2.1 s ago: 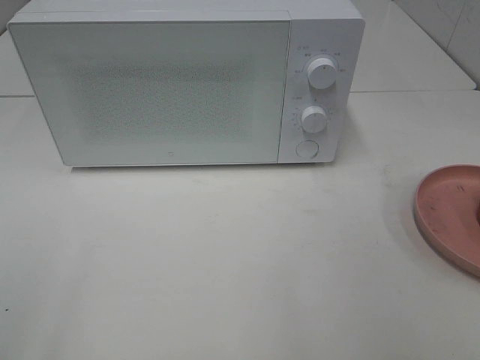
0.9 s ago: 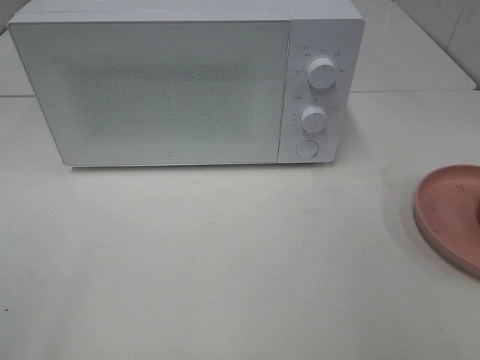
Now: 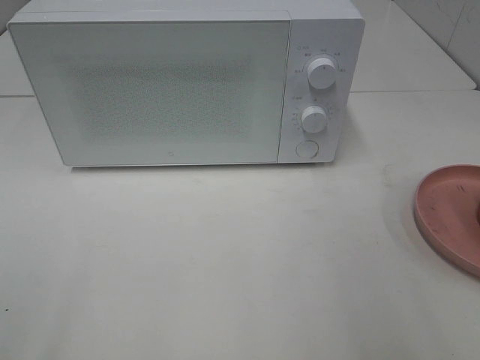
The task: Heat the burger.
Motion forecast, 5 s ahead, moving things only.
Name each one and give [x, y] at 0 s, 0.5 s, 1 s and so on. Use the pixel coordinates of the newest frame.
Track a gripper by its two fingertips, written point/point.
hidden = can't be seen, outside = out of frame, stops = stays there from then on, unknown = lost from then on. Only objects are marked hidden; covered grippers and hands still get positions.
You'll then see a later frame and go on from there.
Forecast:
black robot gripper: outside outside outside outside [359, 95]/[367, 92] [345, 114]/[353, 111] [332, 133]/[339, 131] [319, 151]/[325, 150] [320, 150]/[326, 149] [327, 150]/[332, 150] [338, 159]/[341, 163]

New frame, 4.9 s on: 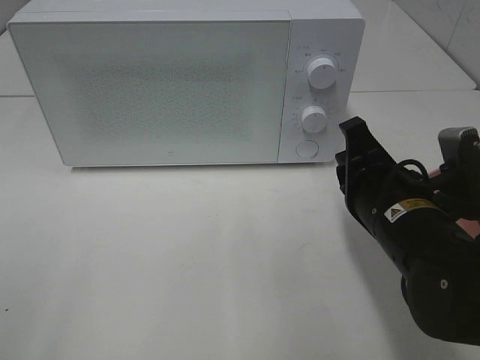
white microwave door: [156, 92] [156, 92] [156, 92] [156, 92] [156, 92] [156, 92] [156, 92] [151, 103] [121, 146] [89, 167] [83, 169]
black robot gripper: [339, 155]/[342, 158] [335, 175]/[336, 181] [325, 169]/[326, 174] [315, 157]/[316, 162] [308, 148]/[309, 154] [306, 146]/[307, 151] [306, 146]/[307, 151] [303, 144]/[303, 149] stops

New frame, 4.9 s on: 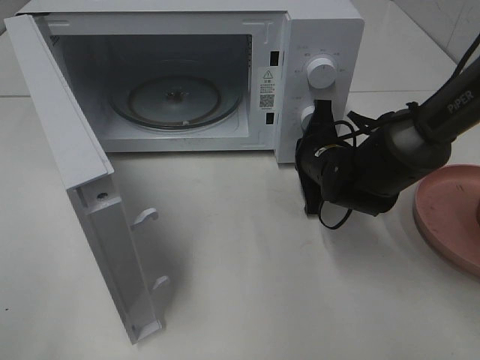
black robot gripper: [302, 142]/[303, 148] [303, 148]/[304, 153] [303, 153]/[304, 158] [311, 187]/[324, 196] [334, 199]/[379, 187] [369, 218]/[420, 196] [393, 218]/[459, 195] [409, 220]/[478, 197] [399, 231]/[467, 212] [392, 245]/[455, 228] [390, 247]/[451, 230]

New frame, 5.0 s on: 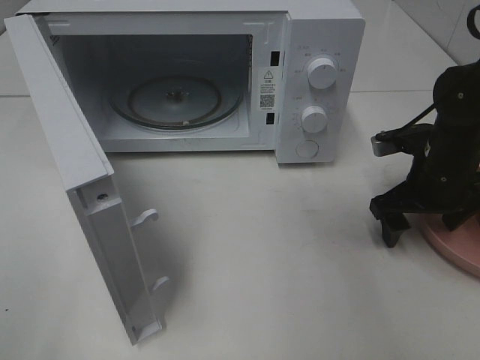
pink plate: [477, 220] [477, 220] [478, 220] [478, 218] [478, 212] [478, 210] [478, 209] [478, 204] [467, 196] [416, 196] [358, 192]
burger: hidden hidden hidden hidden hidden hidden hidden hidden [478, 157] [434, 160] [359, 152]
black robot gripper: [390, 247]/[451, 230] [404, 247]/[439, 236] [421, 243]/[436, 235] [436, 240]/[449, 230] [438, 235]/[451, 226] [453, 236]/[465, 226] [466, 245]/[477, 235] [468, 244]/[477, 233] [463, 235]/[470, 221] [432, 211]/[436, 192] [384, 191]/[383, 171]

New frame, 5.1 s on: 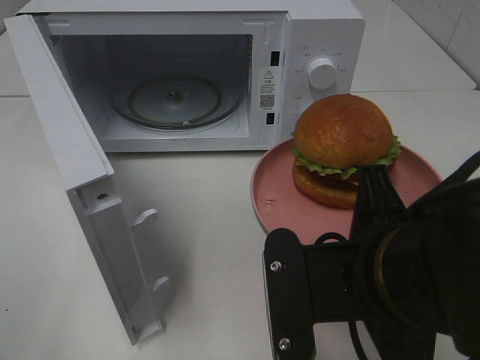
pink plate: [347, 191] [302, 190] [276, 188] [270, 179] [265, 170] [257, 161] [233, 152] [205, 143] [178, 135] [168, 127] [164, 109]
burger: [344, 151] [292, 144] [262, 142] [252, 135] [250, 128] [243, 119] [222, 111] [197, 103] [172, 96] [163, 91] [157, 74]
black robot gripper: [374, 187]/[373, 167] [335, 180]/[330, 162] [316, 172]/[310, 156] [313, 156]/[307, 140] [314, 134]/[308, 119] [311, 123]/[305, 108] [285, 114]/[280, 99] [255, 105]/[249, 90] [224, 96]/[218, 81] [207, 90]/[201, 75] [195, 74]/[190, 60]

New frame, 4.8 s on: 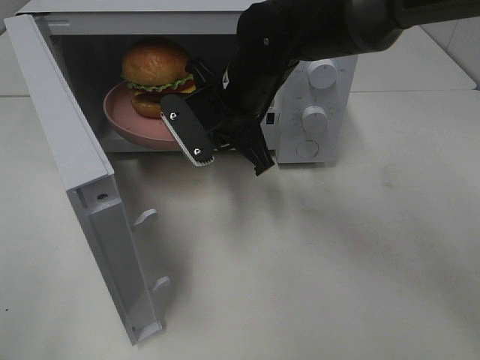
pink plate: [164, 113] [163, 102] [173, 97] [178, 95] stops
burger: [158, 78] [156, 69] [167, 66] [172, 65] [173, 67] stops
black robot gripper: [197, 79]/[192, 65] [192, 67]/[187, 52] [200, 65]/[194, 50] [205, 83]/[195, 49] [207, 114]/[192, 48] [215, 139]/[199, 49] [230, 158]/[217, 50] [247, 162]/[257, 39] [273, 180]/[296, 41] [341, 206]/[371, 77] [409, 232]/[446, 113]

